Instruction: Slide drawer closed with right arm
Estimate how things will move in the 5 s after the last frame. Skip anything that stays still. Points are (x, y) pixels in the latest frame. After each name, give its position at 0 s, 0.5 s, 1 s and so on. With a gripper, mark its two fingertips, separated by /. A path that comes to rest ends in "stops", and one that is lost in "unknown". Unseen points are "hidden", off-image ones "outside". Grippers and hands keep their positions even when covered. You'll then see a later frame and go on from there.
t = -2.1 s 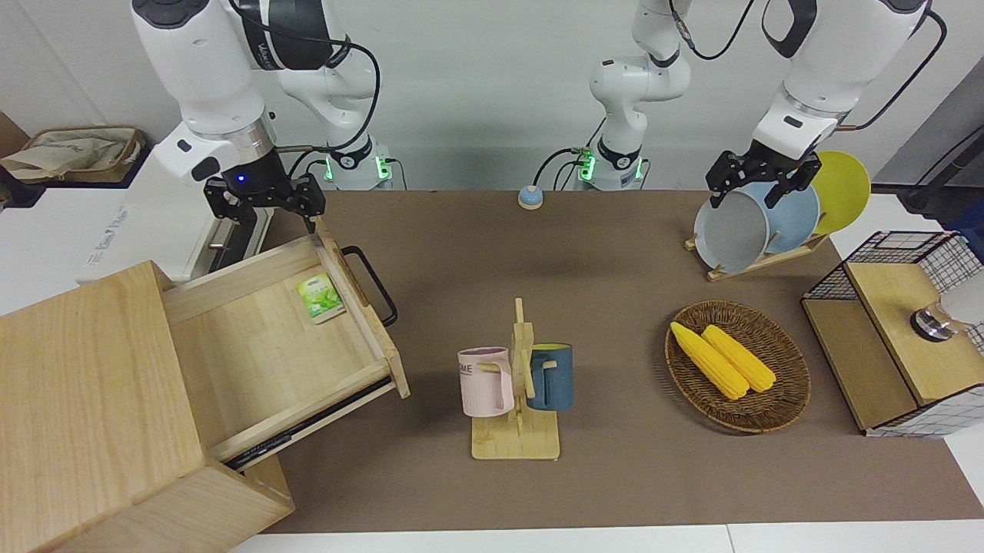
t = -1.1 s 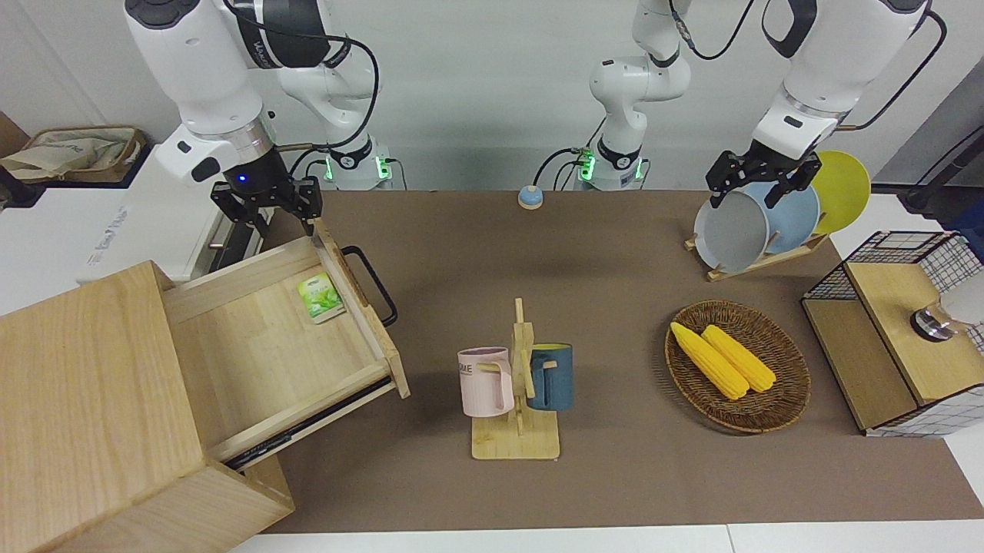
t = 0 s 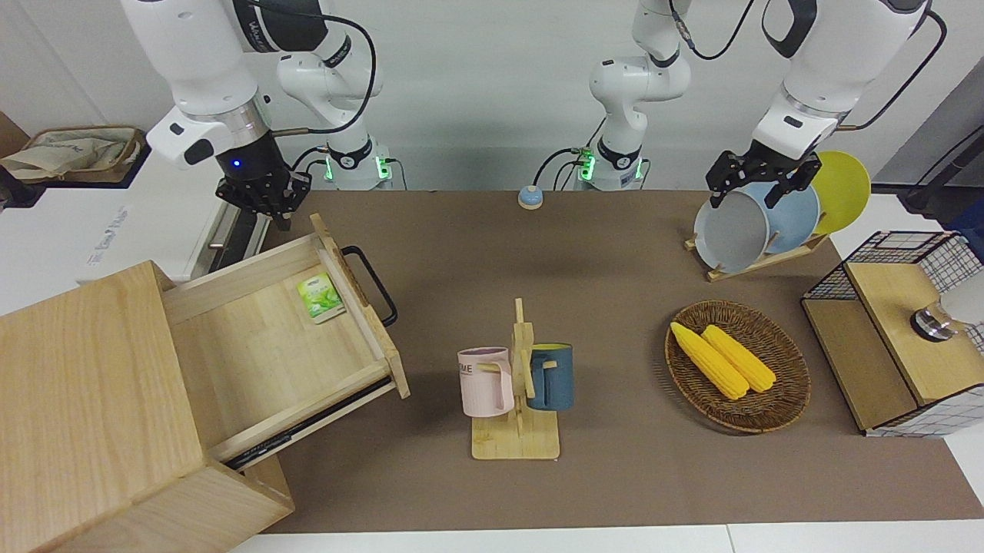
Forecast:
robot's right gripper: (285, 227)/(286, 227) (280, 214)/(281, 214) (335, 204)/(336, 204) (400, 200)/(401, 200) (449, 220)/(449, 221) (456, 241)/(456, 242) (452, 269)/(453, 269) (437, 284)/(438, 284) (413, 307)/(413, 308) (404, 317)/(404, 317) (396, 323)/(397, 324)

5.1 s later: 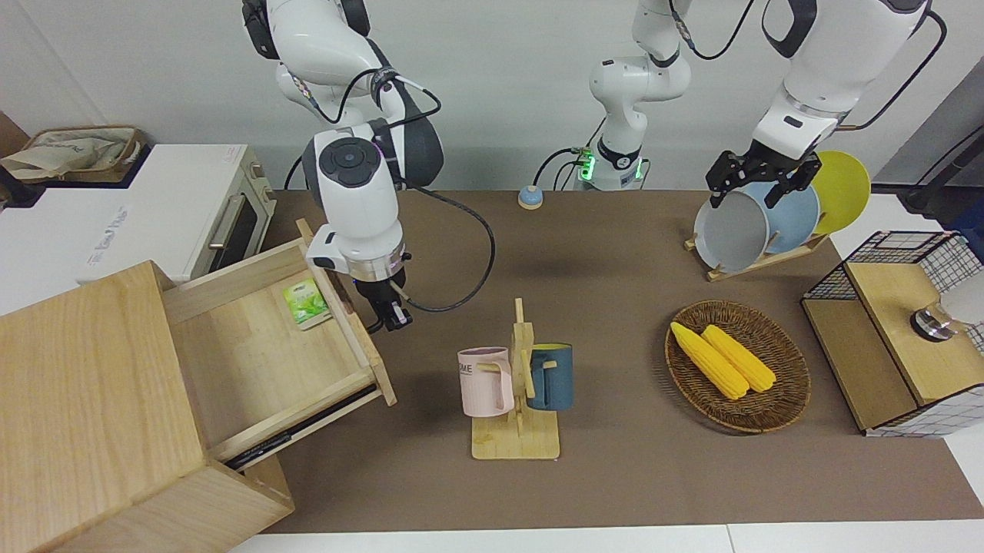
wooden drawer with black handle: (264, 349) (233, 364) (201, 380) (168, 396) (136, 411) (120, 419) stops
small green packet: (306, 303) (274, 317) (243, 331) (209, 347) hidden hidden hidden hidden hidden hidden hidden
robot's right gripper: (393, 325)/(393, 326) (361, 337)/(361, 337) (334, 345)/(334, 345) (303, 352)/(303, 352) (272, 358)/(272, 359) (255, 365)/(255, 365) (255, 366)/(255, 366) (282, 360)/(283, 360) (326, 325)/(327, 326) (331, 292)/(331, 293) (326, 261)/(326, 262)

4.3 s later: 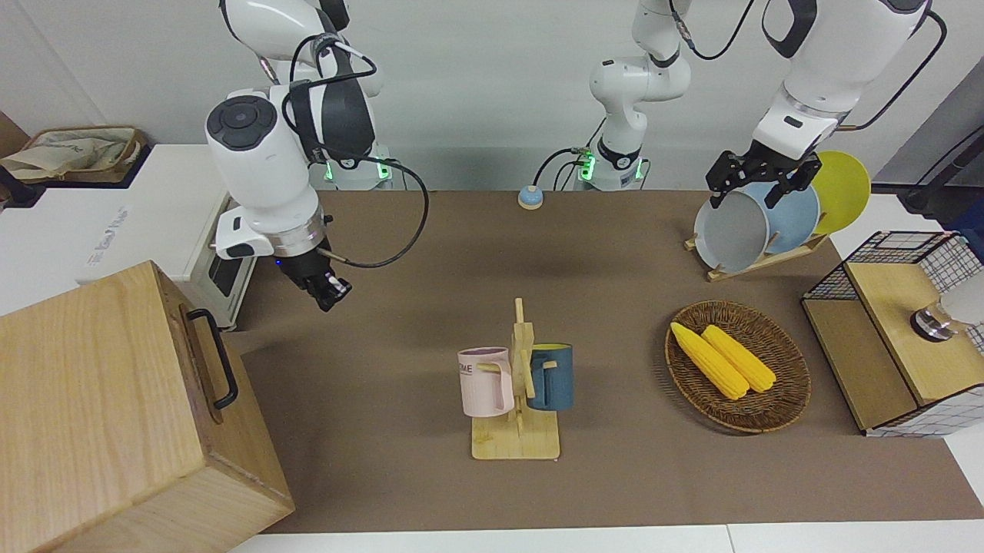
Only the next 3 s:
robot's right gripper: (328, 305)/(328, 305) (338, 269)/(339, 269) (302, 256)/(303, 256) (285, 248)/(287, 248) (265, 243)/(304, 242) (264, 237)/(320, 234) (259, 236)/(315, 233)

